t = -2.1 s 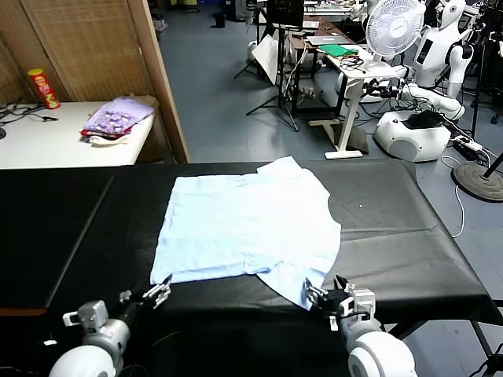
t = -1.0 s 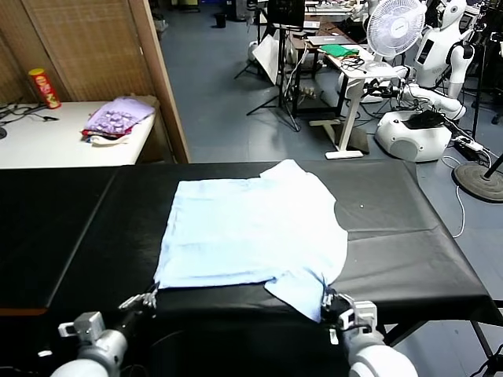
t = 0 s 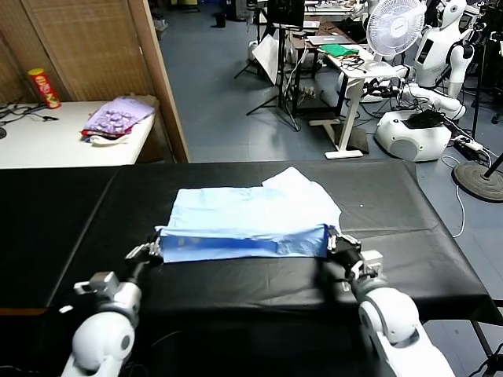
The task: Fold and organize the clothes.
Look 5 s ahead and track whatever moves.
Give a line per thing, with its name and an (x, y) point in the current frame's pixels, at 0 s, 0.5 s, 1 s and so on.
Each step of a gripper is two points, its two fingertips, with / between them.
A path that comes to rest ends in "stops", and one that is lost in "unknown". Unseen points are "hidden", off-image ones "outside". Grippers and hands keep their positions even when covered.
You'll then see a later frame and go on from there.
light blue T-shirt: (255, 220) (257, 219) (257, 219) (257, 224) (251, 236) (246, 246) stops
robot's left gripper: (162, 231)/(165, 230) (159, 237)/(180, 235) (157, 253)/(182, 250) (164, 259)/(167, 258) (145, 279)/(148, 279) (116, 278)/(149, 277) (136, 225)/(163, 220) (154, 221)/(178, 216) (161, 217)/(180, 212) (172, 211)/(174, 211) (162, 212)/(165, 212)
robot's right gripper: (324, 226)/(321, 227) (350, 231)/(323, 239) (345, 251)/(336, 253) (344, 259)/(342, 259) (344, 278)/(333, 281) (361, 238)/(330, 245) (330, 187)/(305, 191) (305, 188)/(283, 194) (292, 195)/(285, 196) (294, 184)/(293, 185) (317, 204)/(315, 204)

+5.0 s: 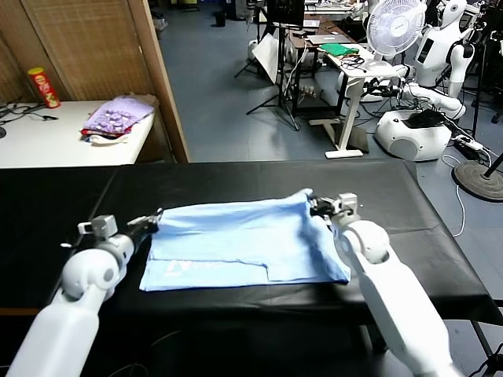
light blue T-shirt: (245, 243) (250, 255) (251, 259) (250, 261) (250, 261) (245, 256) (239, 251) (240, 251) (240, 251) (204, 249) (193, 247)
robot's left gripper: (162, 212)/(165, 212) (157, 241)/(160, 241) (155, 257)/(158, 257) (146, 251)/(168, 252) (150, 244)/(177, 241) (157, 239)/(162, 238) (148, 231)/(154, 230) (136, 249)/(162, 242) (152, 255)/(160, 253) (118, 241)/(121, 241) (136, 229)/(139, 230)
robot's right gripper: (317, 204)/(315, 204) (327, 221)/(325, 221) (331, 237)/(328, 238) (347, 231)/(319, 237) (331, 219)/(306, 223) (318, 212)/(316, 212) (323, 214)/(310, 216) (335, 222)/(308, 226) (336, 221)/(309, 225) (336, 218)/(308, 222) (341, 221)/(312, 225)

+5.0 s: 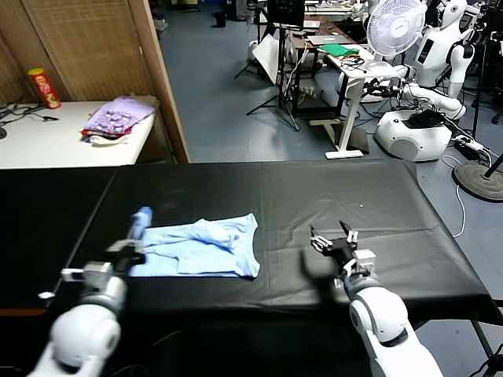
light blue T-shirt: (193, 247) (211, 246) (210, 247) (210, 247) (210, 247) (209, 247) (192, 245) (137, 238) (129, 229) (173, 238) (199, 248)
robot's left gripper: (136, 229)/(139, 230) (220, 223)/(223, 223) (236, 219)/(249, 218) (183, 229)/(211, 226) (153, 241)/(177, 233) (165, 246)/(180, 235) (158, 237)/(160, 236) (94, 217)/(97, 218) (125, 207)/(129, 208) (213, 217)/(225, 219) (189, 212)/(220, 217)
robot's right gripper: (341, 221)/(312, 225) (342, 224)/(313, 228) (334, 225)/(306, 230) (288, 220)/(261, 229) (276, 229)/(250, 240) (286, 214)/(258, 222) (306, 220)/(277, 226) (313, 219)/(283, 226) (318, 224)/(288, 230) (306, 230)/(278, 237) (263, 235)/(237, 239)

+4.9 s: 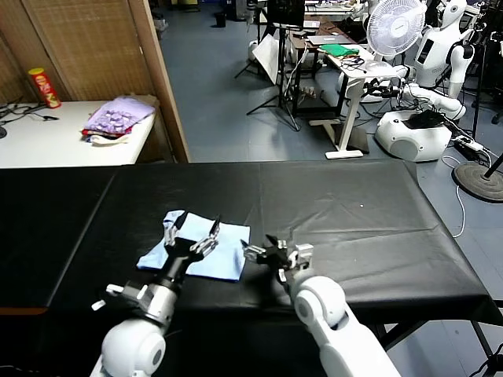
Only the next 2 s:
light blue T-shirt: (197, 249) (207, 244) stops
robot's left gripper: (194, 211)/(226, 217) (171, 221)/(203, 225) (152, 234)/(183, 235) (131, 259)/(165, 259) (117, 307)/(153, 306)
robot's right gripper: (270, 235)/(244, 240) (249, 232)/(244, 232) (273, 214)/(257, 221) (321, 235)/(291, 246) (371, 280)/(335, 281)

